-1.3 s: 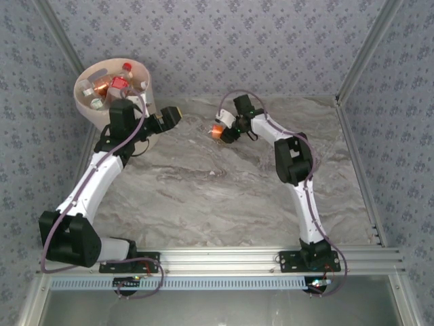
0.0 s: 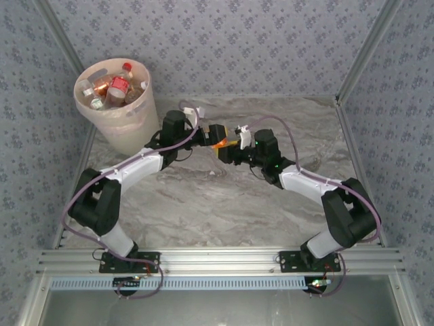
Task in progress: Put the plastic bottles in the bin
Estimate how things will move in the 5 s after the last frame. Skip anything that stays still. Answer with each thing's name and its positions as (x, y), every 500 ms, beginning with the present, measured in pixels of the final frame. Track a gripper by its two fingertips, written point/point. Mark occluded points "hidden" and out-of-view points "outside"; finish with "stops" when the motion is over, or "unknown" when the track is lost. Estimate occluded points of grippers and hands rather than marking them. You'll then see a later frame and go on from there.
clear bottle with orange label and cap: (220, 143) (213, 134) (205, 126) (157, 80) (130, 76) (132, 83) (134, 88) (135, 92) stops
robot's left gripper: (213, 132)/(227, 130) (217, 131)/(225, 130) (199, 106)/(209, 106) (140, 58)/(154, 56) (110, 60)/(125, 57) (116, 71)/(138, 69) (124, 67)/(148, 63) (140, 76)/(159, 69) (128, 62)/(150, 56) (115, 93)/(140, 88) (90, 156)/(113, 141)
robot's right gripper: (216, 149)/(223, 146) (213, 152)/(224, 145) (224, 154)/(238, 138) (237, 150)/(256, 138) (239, 151)/(259, 140) (240, 151)/(261, 141) (240, 153)/(261, 143) (241, 153)/(261, 144) (243, 151)/(265, 142) (277, 146)/(302, 147) (308, 161)/(332, 169)

